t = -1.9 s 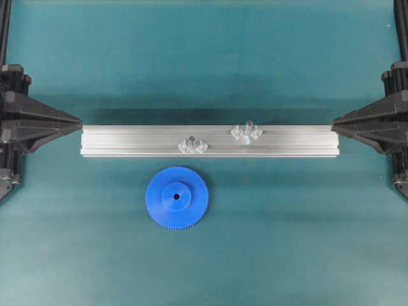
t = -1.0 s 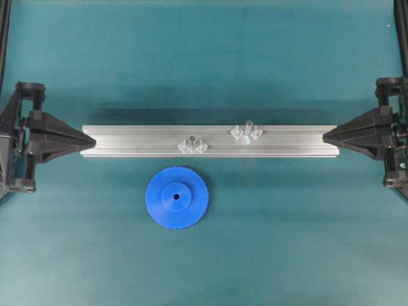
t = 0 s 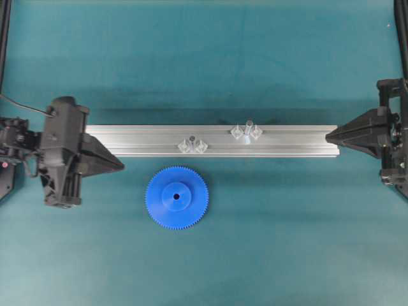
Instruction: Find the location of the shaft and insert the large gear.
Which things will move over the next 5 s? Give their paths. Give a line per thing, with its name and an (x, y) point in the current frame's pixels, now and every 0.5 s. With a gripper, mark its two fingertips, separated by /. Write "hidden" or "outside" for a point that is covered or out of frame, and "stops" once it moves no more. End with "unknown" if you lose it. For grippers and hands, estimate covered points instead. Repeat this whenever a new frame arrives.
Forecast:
left gripper: (124, 165)/(124, 169) (135, 169)/(134, 173) (145, 172)/(145, 177) (156, 177)/(155, 183) (165, 182)/(163, 190) (168, 183)/(166, 195) (171, 184)/(168, 198) (173, 185)/(170, 201) (176, 185)/(173, 204) (178, 180)/(173, 210) (179, 176)/(173, 215)

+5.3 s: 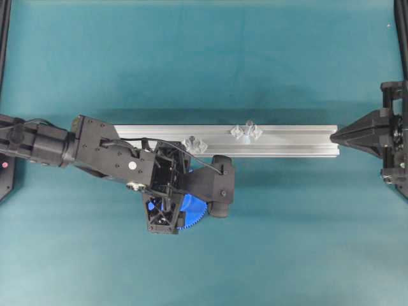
large blue gear: (177, 198) (177, 198) (177, 198) (177, 198) (177, 198) (177, 198) (183, 194) (194, 183) (206, 173) (215, 154) (228, 134)
left gripper: (179, 173)/(173, 217) (179, 175)/(173, 219) (179, 176)/(173, 219) (179, 177)/(174, 217) (178, 183)/(174, 212) (179, 183)/(175, 212) (185, 178)/(180, 208) (196, 168)/(192, 198) (207, 158)/(203, 188) (217, 139)/(212, 169) (231, 118)/(226, 148)

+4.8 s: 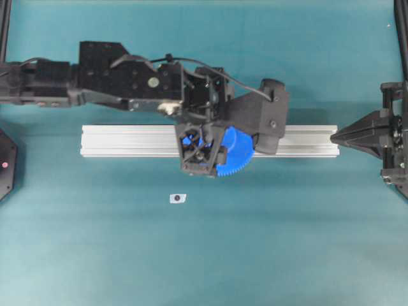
large blue gear: (221, 142) (242, 126) (256, 122) (257, 121) (254, 123) (251, 123) stops
left gripper: (223, 126)/(218, 157) (244, 110)/(239, 140) (259, 105)/(254, 137) (260, 104)/(255, 136) (257, 107)/(252, 138) (254, 106)/(249, 137) stops

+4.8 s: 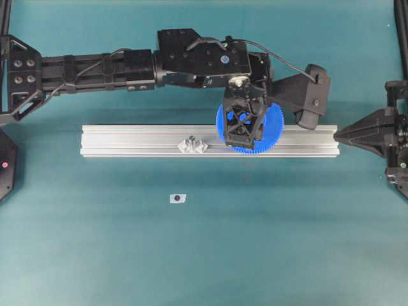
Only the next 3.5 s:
left gripper: (252, 104)/(248, 135) (255, 101)/(249, 139) (256, 99)/(250, 139) (257, 101)/(251, 143) (255, 101)/(250, 142) (252, 99)/(248, 141) (245, 99)/(242, 141) (236, 100)/(235, 141)

